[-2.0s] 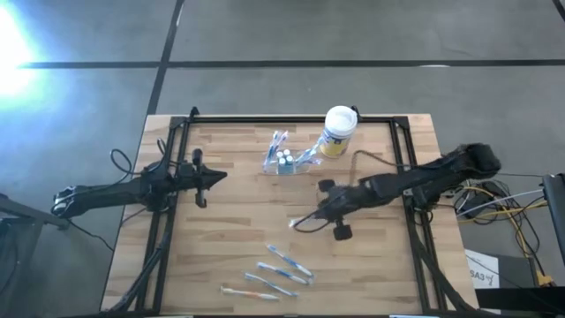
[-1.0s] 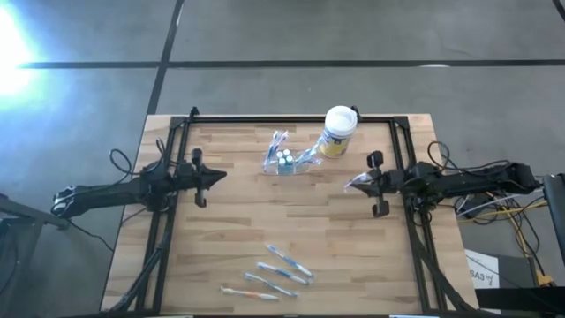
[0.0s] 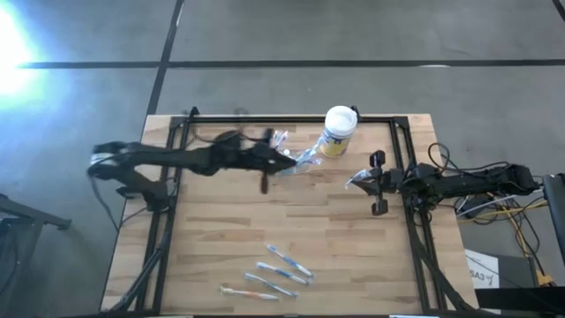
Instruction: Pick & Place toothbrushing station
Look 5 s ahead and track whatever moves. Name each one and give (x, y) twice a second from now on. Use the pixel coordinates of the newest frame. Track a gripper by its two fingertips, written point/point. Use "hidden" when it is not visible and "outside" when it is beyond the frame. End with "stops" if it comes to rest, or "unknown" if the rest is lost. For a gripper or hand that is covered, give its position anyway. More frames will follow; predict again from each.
blue and white wrapped toothbrush: (358, 178) (356, 178) (350, 178) (343, 178) (342, 178) (331, 178) (299, 173) (278, 168) (256, 162) (250, 153) (265, 146)
robot's left gripper: (296, 161)/(296, 162) (336, 159)/(334, 171) (346, 167)/(344, 179) (346, 169)/(344, 181) (345, 178)/(344, 179) (339, 178)/(338, 180) (298, 169)/(298, 170) (254, 166)/(254, 167) (248, 166)/(248, 168) (255, 148)/(255, 149) (271, 145)/(271, 146)
robot's right gripper: (352, 180)/(352, 179) (351, 181)/(351, 179) (345, 178)/(345, 177) (336, 178)/(336, 177) (336, 179)/(336, 178) (337, 181)/(337, 173) (346, 182)/(346, 172) (351, 189)/(351, 187) (360, 187)/(360, 187) stops

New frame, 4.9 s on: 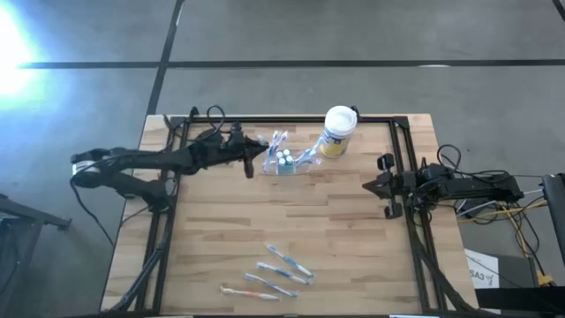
robot's left gripper: (269, 143)/(269, 144) (275, 151)/(275, 152) (276, 151)/(277, 154) (272, 143)/(276, 154) (258, 131)/(264, 146) (230, 142)/(231, 157) (223, 172)/(223, 172) stops
robot's right gripper: (363, 186)/(363, 186) (363, 186)/(363, 186) (363, 186)/(363, 186) (363, 186)/(363, 186) (363, 186)/(363, 186) (362, 187)/(362, 186) (362, 187)/(362, 186) (356, 180)/(356, 180) (343, 175)/(343, 175) (321, 185)/(321, 184) (306, 207)/(306, 207)

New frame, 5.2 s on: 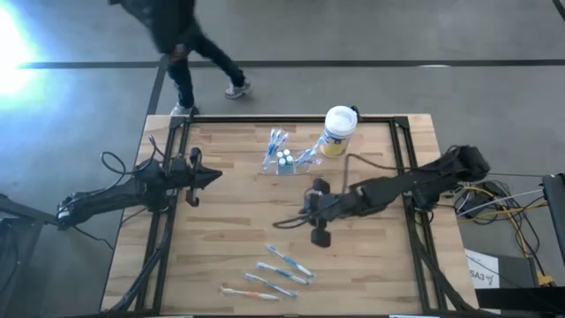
blue and white wrapped toothbrush: (290, 261) (290, 261) (290, 261) (290, 261) (291, 261) (292, 258) (303, 245) (328, 223) (353, 200) (367, 184) (370, 180)
robot's right gripper: (299, 218)/(299, 214) (290, 255)/(291, 241) (296, 268)/(301, 254) (295, 267)/(300, 254) (296, 269)/(300, 255) (303, 260)/(303, 255) (304, 250)/(304, 249) (327, 227)/(327, 226) (354, 201)/(354, 200) (367, 185)/(367, 184) (370, 183)/(370, 183)

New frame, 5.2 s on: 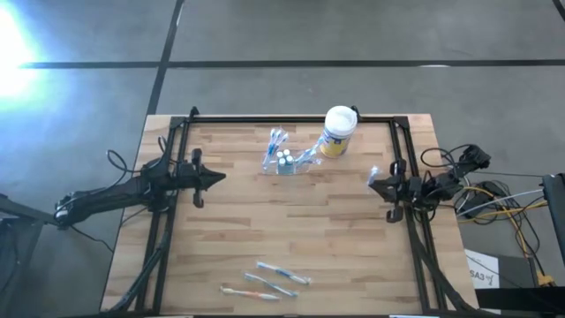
blue and white wrapped toothbrush: (372, 178) (374, 175) (371, 174) (360, 180) (345, 177) (336, 177) (329, 178) (324, 178) (314, 176) (271, 172) (236, 177)
robot's left gripper: (227, 177)/(227, 178) (226, 161)/(226, 162) (265, 145)/(265, 147) (310, 146)/(310, 161) (328, 160)/(325, 176) (330, 161)/(328, 177) (330, 167)/(326, 182) (328, 175)/(328, 177) (322, 173)/(322, 174) (271, 169)/(271, 170) (239, 173)/(239, 175)
robot's right gripper: (370, 184)/(370, 183) (370, 182)/(370, 181) (367, 179)/(368, 179) (360, 184)/(360, 183) (346, 180)/(347, 179) (332, 181)/(333, 180) (328, 180)/(329, 180) (327, 182)/(327, 181) (330, 183)/(333, 175) (345, 198)/(346, 193) (355, 193)/(355, 193)

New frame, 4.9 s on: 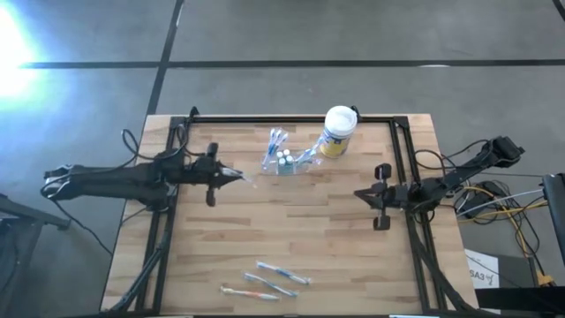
blue and white wrapped toothbrush: (237, 176) (235, 170) (251, 157) (267, 153) (274, 155) stops
robot's left gripper: (241, 172)/(241, 174) (237, 174)/(237, 176) (255, 142)/(255, 144) (273, 149)/(273, 150) (273, 151)/(274, 152) (269, 145)/(273, 153) (237, 155)/(237, 163) (214, 171)/(214, 171) (221, 178)/(221, 178) stops
robot's right gripper: (355, 193)/(355, 193) (355, 194)/(355, 193) (355, 191)/(355, 191) (355, 191)/(355, 191) (355, 191)/(355, 191) (355, 191)/(355, 191) (355, 191)/(355, 191) (355, 191)/(355, 191) (355, 192)/(355, 192) (348, 191)/(348, 190) (326, 208)/(327, 205)

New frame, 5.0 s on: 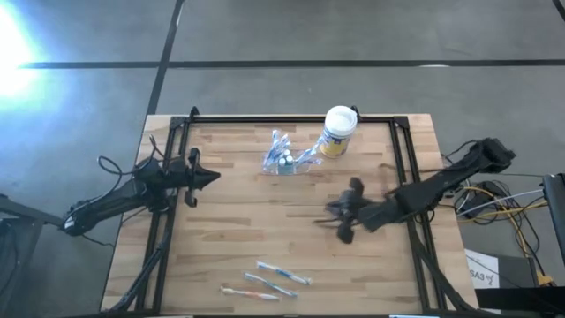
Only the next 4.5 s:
blue and white wrapped toothbrush: (283, 273) (283, 273) (283, 273) (284, 269) (284, 264) (289, 250) (309, 226) (338, 206) (348, 194) (351, 190)
robot's right gripper: (326, 208)/(327, 205) (289, 262)/(290, 250) (286, 281)/(287, 266) (293, 276)/(294, 262) (294, 267)/(294, 263) (296, 251)/(296, 251) (317, 231)/(317, 230) (336, 210)/(336, 210) (347, 197)/(347, 197) (347, 196)/(347, 195)

